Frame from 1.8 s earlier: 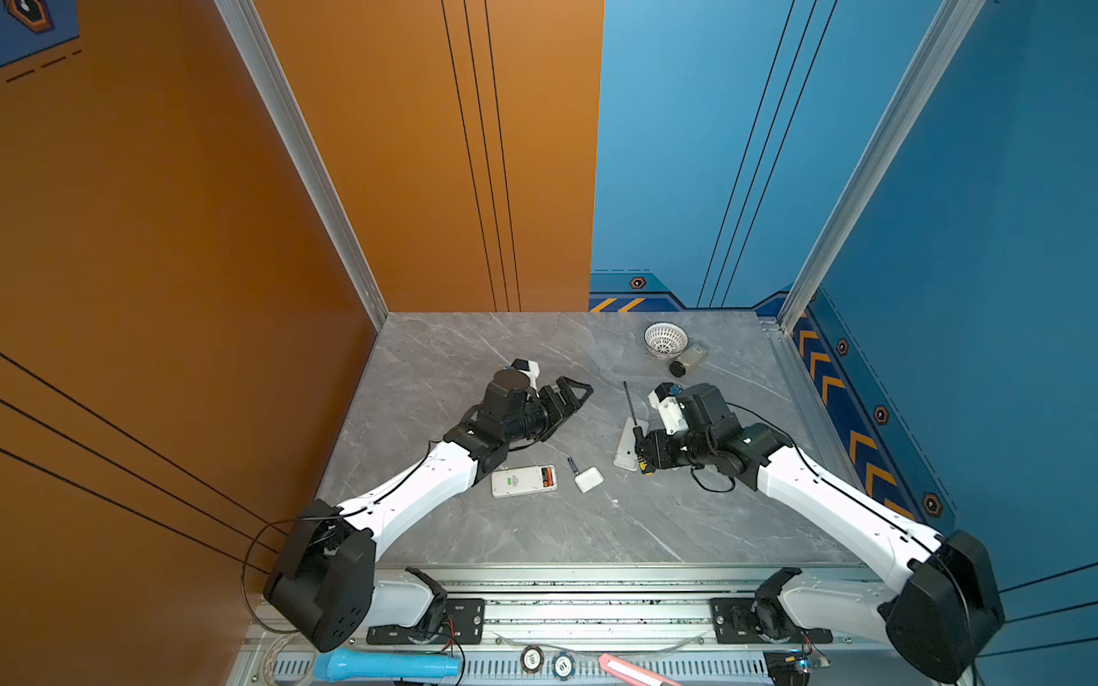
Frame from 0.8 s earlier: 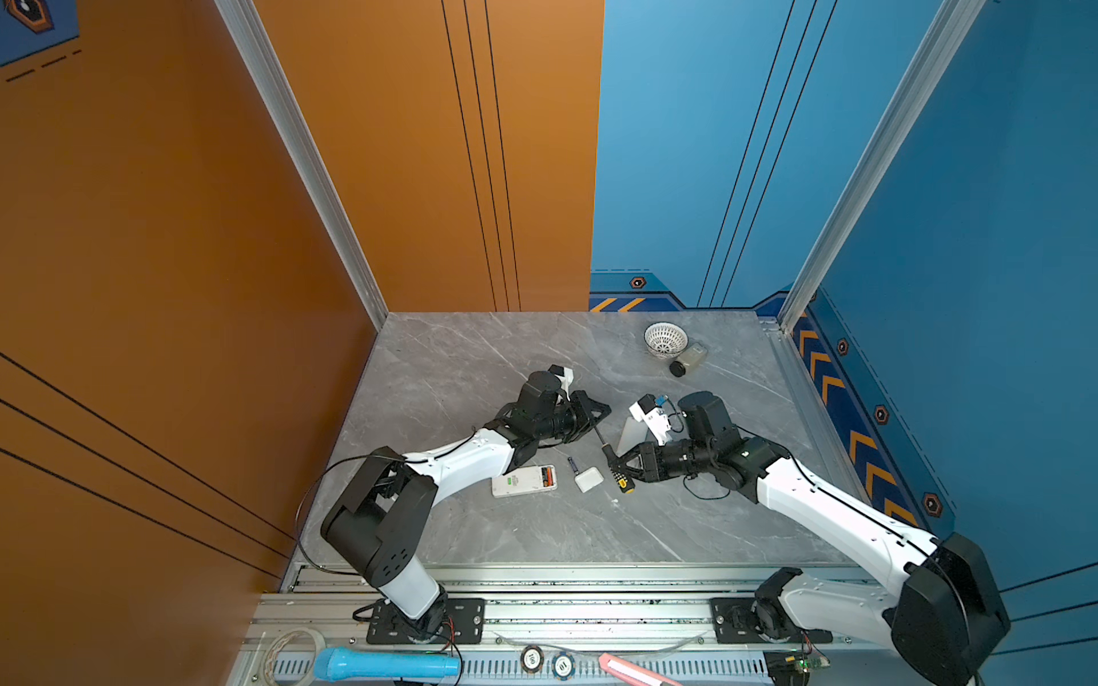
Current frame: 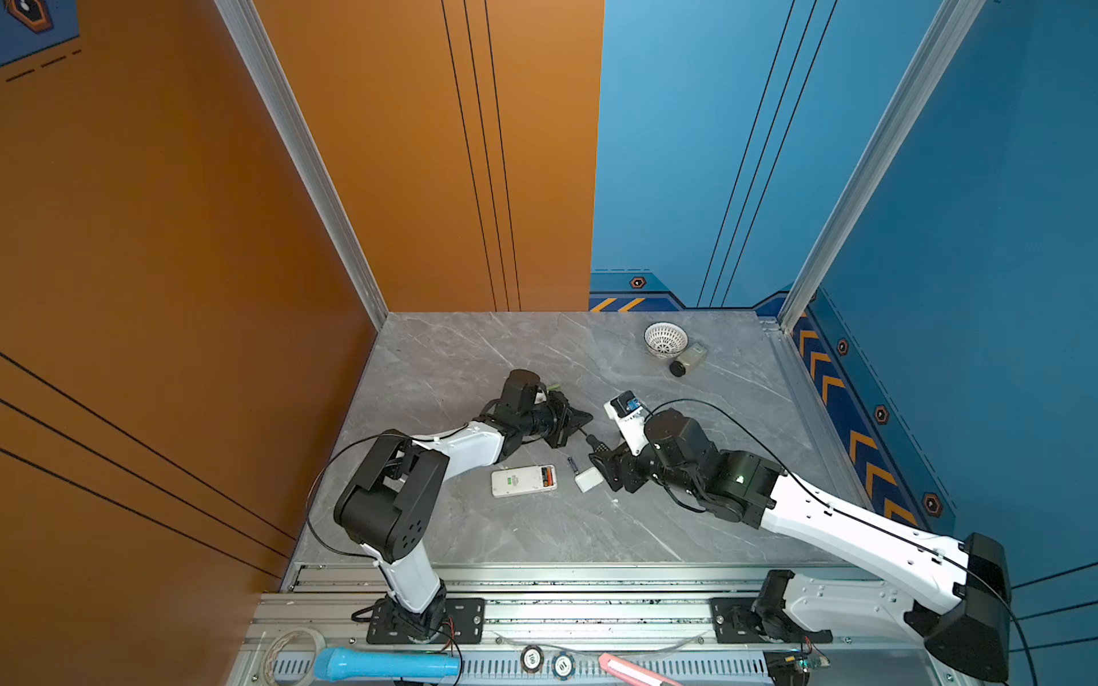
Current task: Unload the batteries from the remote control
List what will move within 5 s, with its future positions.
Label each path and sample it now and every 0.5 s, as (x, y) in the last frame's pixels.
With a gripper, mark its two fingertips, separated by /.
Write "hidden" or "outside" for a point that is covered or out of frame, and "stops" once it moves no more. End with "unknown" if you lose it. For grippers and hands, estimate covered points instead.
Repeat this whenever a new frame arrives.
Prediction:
black and yellow screwdriver: (597, 448) (595, 444) (595, 442) (599, 439) (601, 442) (585, 454) (575, 464) (583, 473) stops
white remote with open battery compartment: (523, 480) (523, 480) (523, 480) (523, 480) (523, 480) (523, 480) (523, 480) (527, 481) (536, 486) (544, 490) (546, 490)
robot's left gripper: (590, 417)/(591, 416) (592, 414)/(592, 413) (592, 412)/(592, 411) (580, 417)/(586, 387) (490, 377)/(530, 375) (491, 463)/(515, 499) (492, 467)/(512, 502) (502, 485)/(513, 508) (511, 484)/(520, 506) stops
robot's right gripper: (591, 457)/(621, 434) (586, 463)/(612, 437) (593, 453)/(604, 442) (594, 448)/(603, 441) (608, 452)/(618, 449) (593, 469)/(603, 465) (576, 474)/(586, 470) (580, 485)/(590, 481) (580, 487)/(590, 482) stops

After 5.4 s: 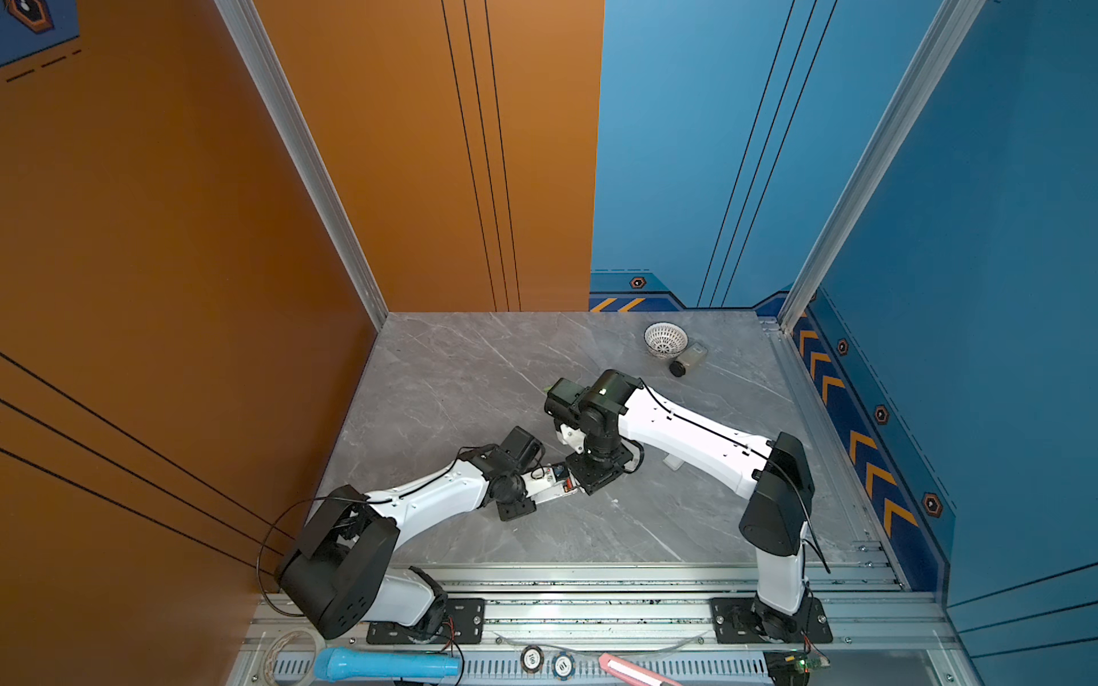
black and yellow screwdriver: (587, 478) (586, 477) (584, 476) (583, 475) (583, 476) (583, 477) (589, 494) (585, 512) (589, 498) (602, 453) (590, 451)
robot's left gripper: (520, 485)/(526, 509) (520, 485)/(526, 508) (520, 484)/(526, 508) (520, 484)/(526, 508) (521, 483)/(527, 507) (521, 483)/(527, 507) (522, 487)/(528, 510) (528, 498)/(537, 520) (526, 495)/(535, 517) (509, 432)/(539, 463) (534, 434)/(565, 422)
robot's right gripper: (589, 492)/(599, 485) (585, 496)/(595, 489) (582, 485)/(591, 479) (587, 488)/(596, 481) (589, 490)/(598, 483) (588, 492)/(597, 485) (598, 515)/(608, 508) (577, 535)/(586, 528) (590, 517)/(599, 511) (613, 491)/(623, 486) (598, 478)/(606, 472)

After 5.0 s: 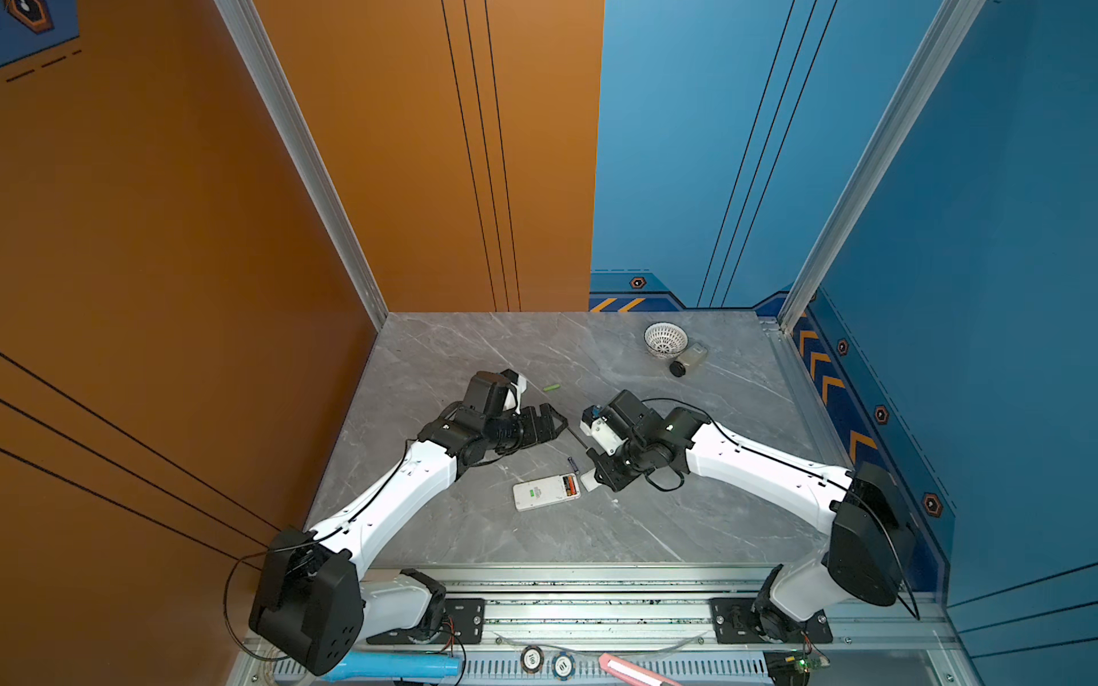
black and yellow screwdriver: (590, 451) (588, 453) (583, 412) (580, 396) (582, 400) (587, 412) (600, 438) (600, 465) (596, 474) stops
robot's left gripper: (534, 434)/(565, 422) (578, 430)/(578, 429) (567, 395)/(567, 394) (571, 377)/(571, 376) (571, 379)/(571, 378) (546, 391)/(537, 359) (493, 412)/(525, 418) (502, 488)/(522, 526) (508, 482)/(525, 520) (521, 490)/(530, 514) (525, 491)/(533, 513)
robot's right gripper: (598, 478)/(606, 472) (588, 477)/(596, 470) (585, 416)/(616, 404) (576, 401)/(598, 386) (577, 406)/(588, 399) (581, 406)/(590, 404) (596, 448)/(608, 448) (592, 471)/(604, 470) (585, 483)/(598, 482) stops

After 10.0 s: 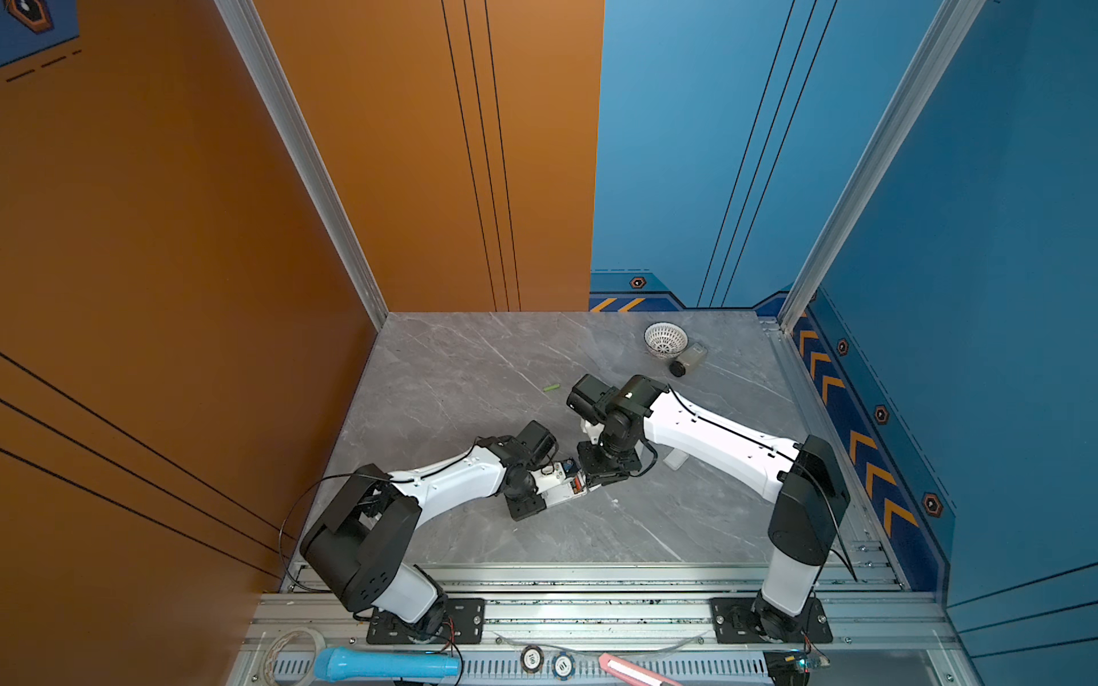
black and yellow screwdriver: (597, 473) (602, 486) (606, 503) (592, 484) (582, 465) (580, 459) (580, 456) (580, 454) (580, 454) (585, 453) (594, 453)
white remote with open battery compartment: (558, 490) (558, 490) (558, 490) (545, 474) (535, 460) (532, 456) (532, 453) (532, 453) (532, 453) (548, 455) (558, 456)
robot's left gripper: (526, 489)/(534, 512) (528, 491)/(536, 513) (528, 493)/(536, 515) (523, 489)/(534, 507) (512, 474)/(529, 488) (512, 473)/(528, 487) (511, 473)/(528, 486) (511, 472)/(528, 486) (511, 472)/(528, 485) (529, 465)/(543, 481) (535, 465)/(548, 481)
robot's right gripper: (590, 486)/(603, 484) (590, 490)/(603, 489) (597, 512)/(609, 510) (588, 502)/(599, 499) (572, 472)/(582, 469) (569, 468)/(579, 466) (570, 463)/(579, 462) (569, 460)/(578, 461) (569, 459)/(578, 460) (559, 453)/(567, 453) (585, 459)/(595, 459)

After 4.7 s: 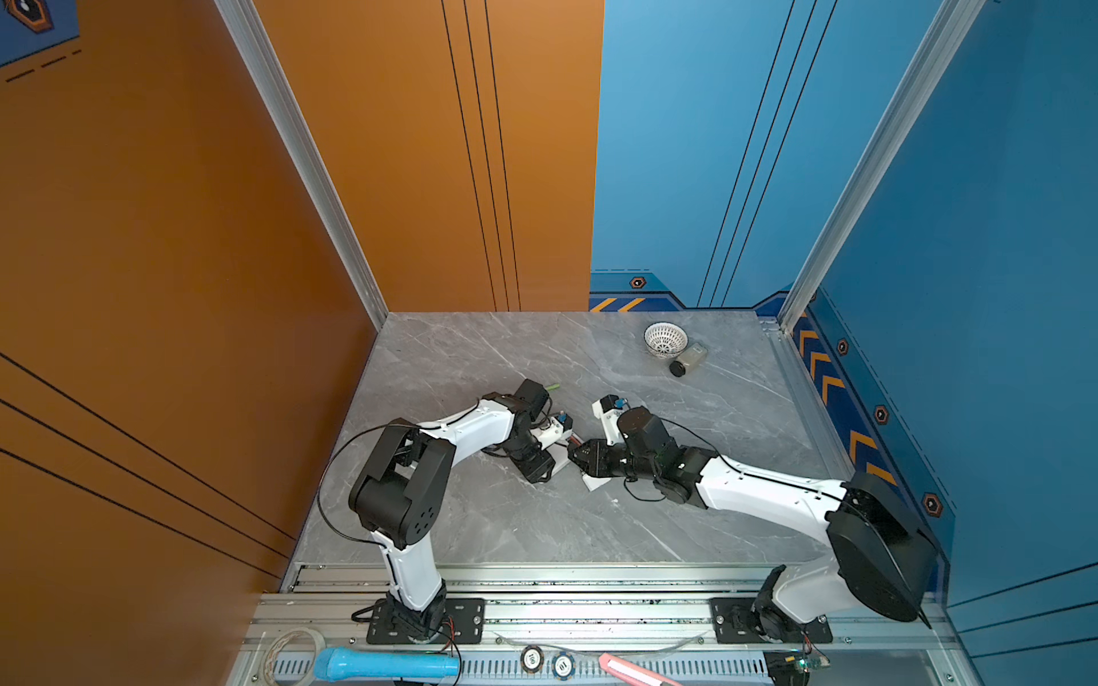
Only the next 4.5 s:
black and yellow screwdriver: (587, 453) (596, 452) (602, 451) stops
robot's right gripper: (570, 454)/(578, 454) (596, 464)/(606, 464) (594, 456)/(604, 456) (594, 453)/(604, 454) (594, 451)/(604, 452) (596, 449)/(606, 451) (600, 442)/(610, 444) (594, 446)/(604, 447) stops

